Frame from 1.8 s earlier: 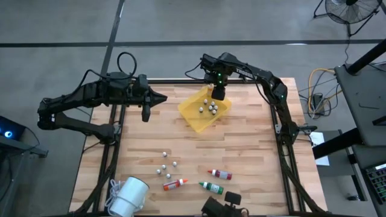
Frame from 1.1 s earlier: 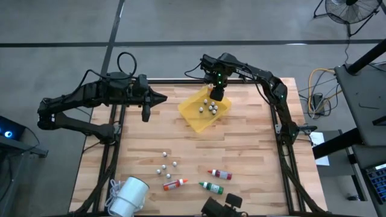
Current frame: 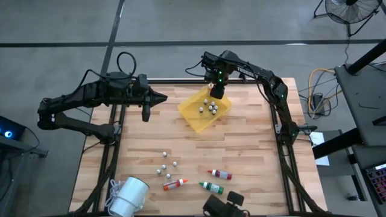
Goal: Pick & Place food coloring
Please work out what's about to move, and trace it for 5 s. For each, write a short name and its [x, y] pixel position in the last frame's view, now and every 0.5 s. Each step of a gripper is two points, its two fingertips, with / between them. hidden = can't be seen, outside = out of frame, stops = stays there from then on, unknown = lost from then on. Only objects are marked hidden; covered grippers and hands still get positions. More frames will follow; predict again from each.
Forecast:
robot's right gripper: [218, 92]/[219, 89] [218, 92]/[219, 89] [218, 94]/[220, 91] [218, 95]/[219, 92] [218, 97]/[220, 92] [216, 93]/[219, 87] [212, 92]/[215, 86] [210, 102]/[211, 95] [217, 124]/[218, 116] [229, 153]/[228, 144] [235, 171]/[234, 162]

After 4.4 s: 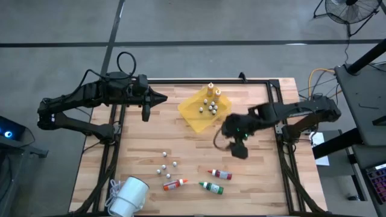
dark red food coloring bottle: [221, 174] [221, 174] [221, 174] [221, 174] [221, 174] [221, 174] [221, 174] [219, 174] [212, 169] [201, 149] [196, 129]
robot's left gripper: [167, 97]/[167, 97] [167, 98]/[167, 98] [167, 99]/[167, 99] [168, 107]/[168, 107] [169, 109]/[169, 109] [168, 108]/[168, 108] [168, 108]/[168, 108] [168, 108]/[168, 108] [167, 107]/[167, 107] [162, 103]/[161, 106] [163, 103]/[162, 112]
robot's right gripper: [226, 147]/[226, 139] [234, 167]/[233, 158] [232, 178]/[232, 169] [229, 180]/[230, 171] [227, 179]/[228, 170] [227, 179]/[228, 171] [227, 179]/[228, 171] [226, 178]/[227, 174] [221, 173]/[221, 168] [209, 154]/[210, 149] [203, 134]/[204, 129]

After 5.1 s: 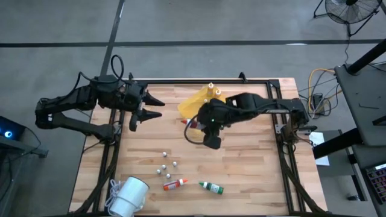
dark red food coloring bottle: [195, 125] [194, 122] [194, 120] [193, 118] [194, 118] [194, 117] [194, 116] [194, 116] [193, 115] [190, 113] [184, 109]
robot's left gripper: [164, 104]/[162, 112] [170, 104]/[168, 113] [181, 108]/[179, 116] [189, 112]/[187, 121] [189, 112]/[188, 120] [189, 110]/[188, 119] [191, 110]/[191, 119] [191, 111]/[190, 116] [190, 110]/[190, 115] [188, 110]/[188, 114] [179, 104]/[179, 108]
robot's right gripper: [203, 131]/[203, 126] [200, 125]/[201, 120] [200, 124]/[201, 119] [200, 124]/[201, 119] [201, 124]/[202, 119] [201, 123]/[202, 118] [201, 122]/[202, 118] [201, 122]/[202, 117] [201, 122]/[202, 117] [201, 123]/[202, 116] [207, 121]/[208, 113]

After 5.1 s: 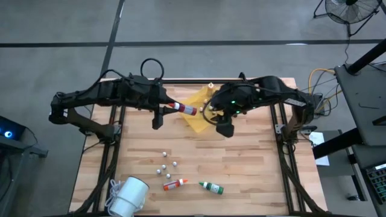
dark red food coloring bottle: [183, 108] [184, 105] [190, 104] [192, 102] hidden hidden hidden hidden hidden hidden hidden
robot's left gripper: [178, 103]/[178, 108] [179, 101]/[180, 105] [186, 99]/[187, 103] [189, 97]/[190, 101] [188, 100]/[189, 103] [182, 103]/[184, 106] [183, 105]/[184, 108] [182, 105]/[184, 109] [183, 106]/[186, 112] [183, 104]/[186, 110] [185, 99]/[188, 105]
robot's right gripper: [211, 120]/[212, 112] [232, 104]/[235, 97] [237, 100]/[239, 93] stops

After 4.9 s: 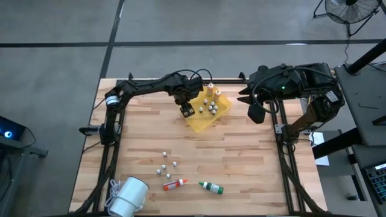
robot's left gripper: [183, 101]/[186, 107] [195, 95]/[198, 102] [200, 111]/[201, 120] [198, 118]/[200, 127] [195, 126]/[196, 134] [181, 130]/[182, 138] [176, 129]/[176, 137] stops
robot's right gripper: [237, 99]/[239, 95] [237, 101]/[238, 96] [237, 106]/[238, 100] [235, 117]/[236, 111] [232, 143]/[233, 137] [226, 167]/[227, 160] [222, 184]/[223, 174] [223, 191]/[224, 179] [219, 195]/[220, 183] [217, 194]/[218, 183] [215, 194]/[217, 183]

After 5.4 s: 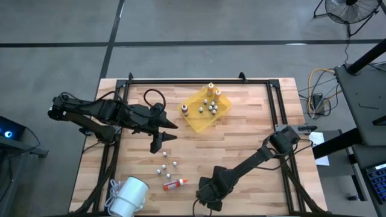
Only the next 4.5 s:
green food coloring bottle: hidden hidden hidden hidden [213, 185] [221, 174] [229, 160] [231, 148] [220, 136] [211, 127]
robot's left gripper: [177, 128]/[178, 136] [177, 128]/[178, 136] [177, 128]/[178, 136] [177, 128]/[178, 136] [178, 128]/[178, 136] [179, 127]/[179, 136] [181, 126]/[181, 135] [182, 127]/[182, 135] [185, 125]/[184, 134] [187, 119]/[186, 129]
robot's right gripper: [214, 195]/[216, 185] [214, 194]/[216, 186] [215, 192]/[216, 188] [215, 193]/[216, 188] [218, 191]/[218, 186] [220, 181]/[221, 176] [234, 164]/[235, 159] [235, 156]/[235, 151] [223, 143]/[224, 139] [210, 134]/[211, 129]

